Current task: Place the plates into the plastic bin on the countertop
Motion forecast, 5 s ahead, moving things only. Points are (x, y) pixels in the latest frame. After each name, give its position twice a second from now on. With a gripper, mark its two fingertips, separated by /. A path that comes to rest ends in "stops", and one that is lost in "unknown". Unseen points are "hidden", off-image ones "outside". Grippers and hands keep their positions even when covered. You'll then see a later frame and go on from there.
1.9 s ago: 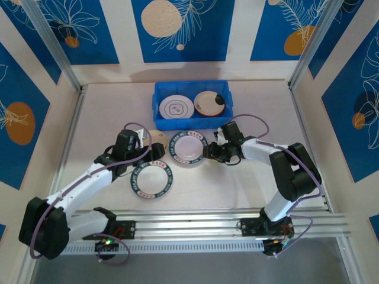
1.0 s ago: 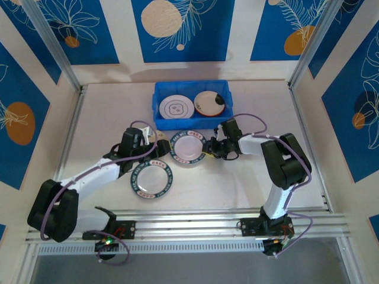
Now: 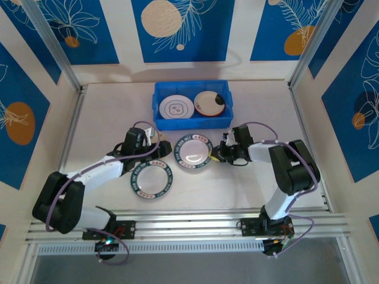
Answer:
white plate with green lettered rim: (193, 151) (194, 150) (191, 145) (189, 128) (186, 98) (181, 94) (176, 99) (176, 102) (176, 104) (176, 107) (176, 107)
robot's left gripper: (160, 152)/(170, 148) (167, 150)/(176, 146) (176, 139)/(176, 139) (172, 137)/(175, 135) (162, 140)/(173, 137) (156, 141)/(167, 138) stops
robot's right gripper: (210, 155)/(211, 155) (211, 154)/(211, 154) (208, 148)/(209, 148) (206, 134)/(207, 134) (205, 92)/(206, 92) (196, 94)/(197, 94) (190, 98)/(191, 99) (189, 101)/(190, 101) (186, 101)/(191, 104) (191, 97)/(197, 100) (191, 99)/(196, 100)

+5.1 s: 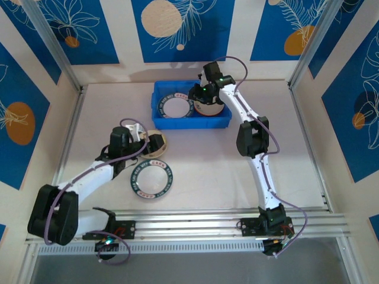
white plate with green lettered rim: (152, 179) (152, 179) (152, 179) (152, 179) (152, 179) (152, 179) (152, 179) (151, 179) (152, 176) (156, 169) (160, 162)
robot's left gripper: (152, 144)/(163, 139) (136, 149)/(149, 143) (129, 163)/(142, 157) (131, 177)/(143, 170) (129, 184)/(140, 176) (130, 188)/(139, 182) (132, 188)/(139, 183) (133, 187)/(139, 183) (133, 187)/(140, 182) (135, 185)/(143, 179) (136, 155)/(150, 147)
robot's right gripper: (190, 99)/(194, 100) (187, 104)/(191, 105) (181, 124)/(188, 124) (173, 156)/(180, 156) (172, 168)/(179, 168) (170, 169)/(175, 169) (167, 171)/(172, 171) (164, 170)/(168, 171) (163, 171)/(166, 172) (166, 171)/(167, 171) (176, 156)/(177, 156)

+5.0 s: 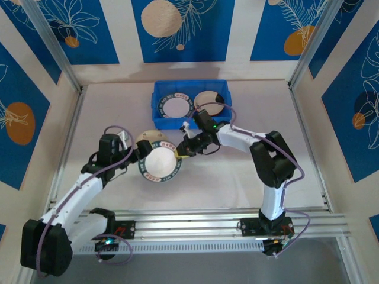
white plate with green lettered rim: (160, 162) (170, 129) (180, 96) (178, 95) (177, 99) (175, 102) (175, 104) (175, 107) stops
robot's left gripper: (136, 155)/(150, 147) (137, 142)/(152, 134) (139, 139)/(153, 132) (140, 140)/(154, 133) (140, 140)/(155, 133) (140, 140)/(154, 132) (140, 140)/(154, 132) (140, 140)/(154, 132) (140, 140)/(154, 132) (141, 141)/(155, 134) (146, 142)/(162, 137)
robot's right gripper: (177, 156)/(177, 156) (194, 109)/(195, 109) (196, 97)/(196, 97) (193, 97)/(194, 98) (189, 100)/(189, 100) (188, 104)/(189, 104) (185, 102)/(189, 104) (190, 107)/(196, 109) (190, 105)/(196, 107) (183, 100)/(190, 100) (177, 129)/(188, 127)

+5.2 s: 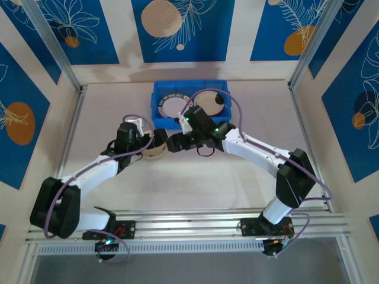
small cream floral plate: (152, 144) (152, 144) (152, 144) (152, 144) (152, 144) (152, 144) (152, 144) (156, 142) (160, 144) (160, 148) (161, 151)
robot's left gripper: (150, 138)/(165, 134) (148, 147)/(164, 142) (138, 155)/(153, 150) (137, 150)/(152, 144) (133, 157)/(146, 150) (134, 155)/(142, 150) (139, 155)/(145, 151) (144, 149)/(145, 149) (146, 150)/(147, 150) (145, 154)/(145, 154) (146, 156)/(146, 156)
robot's right gripper: (170, 145)/(181, 141) (165, 149)/(176, 145) (179, 152)/(189, 151) (180, 149)/(189, 149) (180, 149)/(189, 149) (184, 145)/(193, 147) (186, 144)/(194, 145) (187, 144)/(195, 145) (185, 143)/(193, 144) (185, 143)/(193, 144) (180, 141)/(187, 142)

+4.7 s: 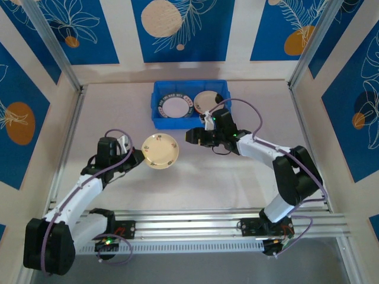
small cream floral plate: (160, 151) (162, 151) (163, 150) (162, 151) (162, 147) (163, 136) (180, 117) (201, 96) (206, 99) (207, 102) (208, 102)
robot's left gripper: (144, 156)/(145, 156) (147, 155)/(147, 155) (148, 154)/(149, 154) (148, 153)/(149, 152) (147, 151)/(148, 151) (148, 137)/(149, 137) (167, 106)/(168, 105) (191, 96)/(191, 95) (196, 102)/(197, 101) (198, 103)/(198, 102) (194, 98)/(201, 94)
robot's right gripper: (185, 138)/(193, 140) (176, 141)/(183, 142) (177, 142)/(177, 142) (174, 145)/(174, 145) (174, 144)/(175, 144) (189, 127)/(196, 129) (224, 116)/(230, 121) (232, 119)/(238, 125) (228, 122)/(235, 127) stops

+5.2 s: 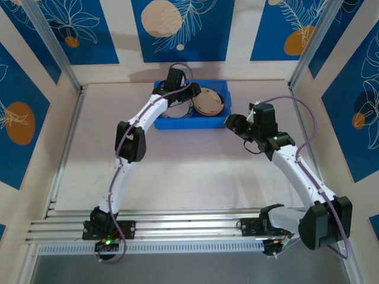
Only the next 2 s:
robot's left gripper: (193, 95)/(200, 91) (191, 98)/(198, 94) (176, 88)/(195, 88) (145, 125)/(165, 131) (114, 127)/(136, 127)
robot's right gripper: (228, 121)/(236, 126) (226, 120)/(234, 125) (222, 114)/(241, 120) (226, 128)/(247, 130) (247, 127)/(268, 129)

